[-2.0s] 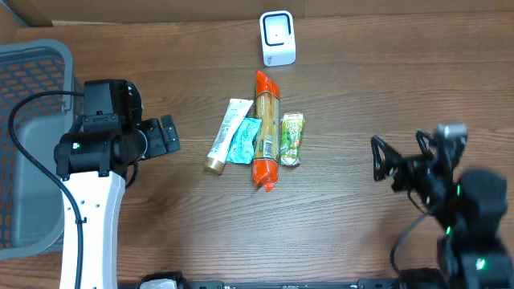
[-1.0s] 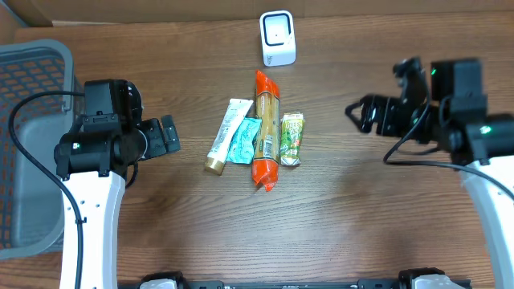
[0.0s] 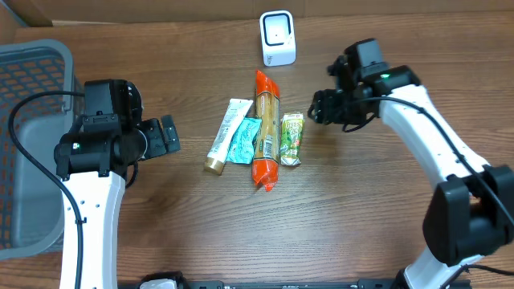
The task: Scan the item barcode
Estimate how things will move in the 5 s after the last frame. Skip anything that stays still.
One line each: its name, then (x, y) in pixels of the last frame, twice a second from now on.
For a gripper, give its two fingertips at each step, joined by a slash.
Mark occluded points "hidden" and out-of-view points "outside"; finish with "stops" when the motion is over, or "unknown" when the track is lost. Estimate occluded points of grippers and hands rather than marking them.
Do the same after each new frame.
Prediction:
green snack pouch: (292, 140) (292, 140) (306, 141) (314, 142) (314, 142) (314, 142) (313, 141) (316, 138) (325, 129) (333, 121) (335, 119)
right gripper: (312, 120)/(312, 104) (290, 136)/(301, 129) (302, 139)/(317, 136) (310, 138)/(324, 134) (308, 138)/(323, 134) (307, 137)/(322, 133) (306, 135)/(322, 131) (309, 135)/(324, 129) (322, 136)/(332, 124) (336, 132)/(339, 116) (336, 128)/(335, 112)

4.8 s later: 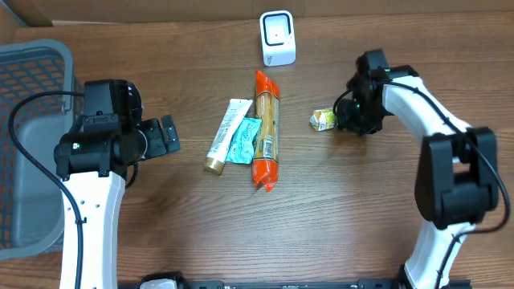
green snack pouch: (337, 118) (333, 119) (334, 120) (340, 120) (345, 118) (339, 116) (330, 124) (320, 132) (317, 133) stops
right gripper: (344, 126)/(342, 111) (327, 130)/(327, 113) (324, 133)/(326, 114) (328, 140)/(338, 123) (332, 142)/(352, 136) (327, 122)/(329, 104) (322, 132)/(326, 102) (316, 141)/(323, 101) (319, 127)/(335, 82) (312, 137)/(333, 98) (313, 140)/(329, 99)

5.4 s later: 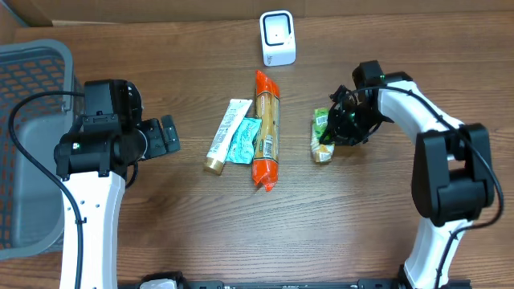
green snack pouch: (323, 136) (306, 140) (306, 139) (305, 139) (304, 130) (299, 85) (295, 40) (291, 7) (291, 15) stops
right gripper: (322, 140)/(333, 98) (304, 149)/(312, 131) (306, 147)/(315, 113) (307, 146)/(314, 102) (302, 143)/(306, 103) (295, 97)/(303, 68) (287, 51)/(301, 33) (280, 15)/(298, 8) (276, 21)/(297, 18) stops

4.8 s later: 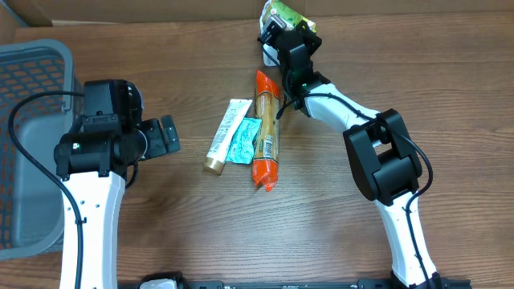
green snack pouch: (288, 15) (297, 14) (309, 11) (383, 96) (419, 151) stops
spaghetti pack with orange ends: (266, 131) (266, 131) (266, 131) (266, 131) (266, 131) (266, 131) (266, 131) (271, 130) (294, 125) (326, 104) (325, 104)
right gripper: (274, 19)/(297, 18) (286, 19)/(306, 15) (305, 19)/(320, 8) (378, 105)/(380, 88) (414, 161)/(410, 140) (370, 133)/(365, 102) (299, 135)/(315, 119) (259, 164)/(285, 157) (304, 156)/(324, 142) (360, 112)/(355, 91) (316, 119)/(305, 90)

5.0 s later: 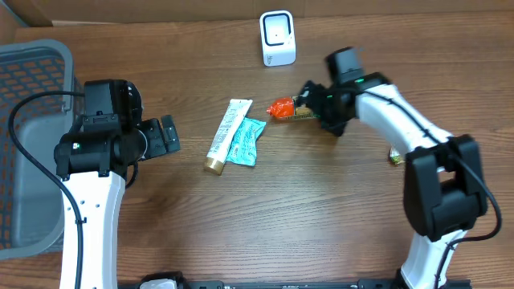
spaghetti pack with orange ends: (325, 104) (319, 111) (312, 118) (308, 124) (302, 123) (293, 123) (288, 119) (286, 114) (288, 113) (294, 113) (312, 121)
right gripper: (316, 119)/(305, 90) (320, 123)/(316, 90) (323, 128)/(326, 90) (323, 126)/(337, 84) (309, 126)/(329, 83) (293, 135)/(313, 92) (290, 138)/(303, 93) (290, 139)/(297, 92) (294, 138)/(298, 92) (299, 137)/(301, 97) (307, 142)/(317, 118)

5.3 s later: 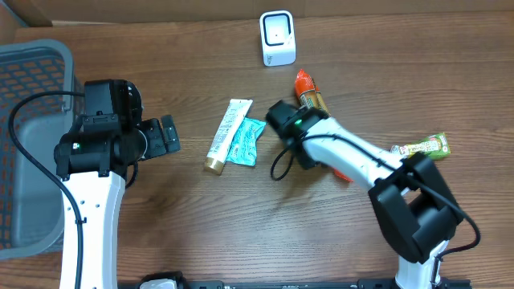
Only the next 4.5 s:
spaghetti pack with orange ends: (323, 126) (323, 127) (323, 127) (318, 121) (313, 88) (309, 46) (304, 17) (301, 27) (309, 28) (314, 42)
right gripper: (311, 145)/(326, 130) (318, 135)/(329, 101) (320, 136)/(326, 90) (316, 138)/(320, 96) (308, 102)/(321, 81) (300, 56)/(318, 48) (294, 21)/(313, 16) (290, 28)/(311, 27) (296, 29)/(319, 31) (301, 42)/(322, 39)

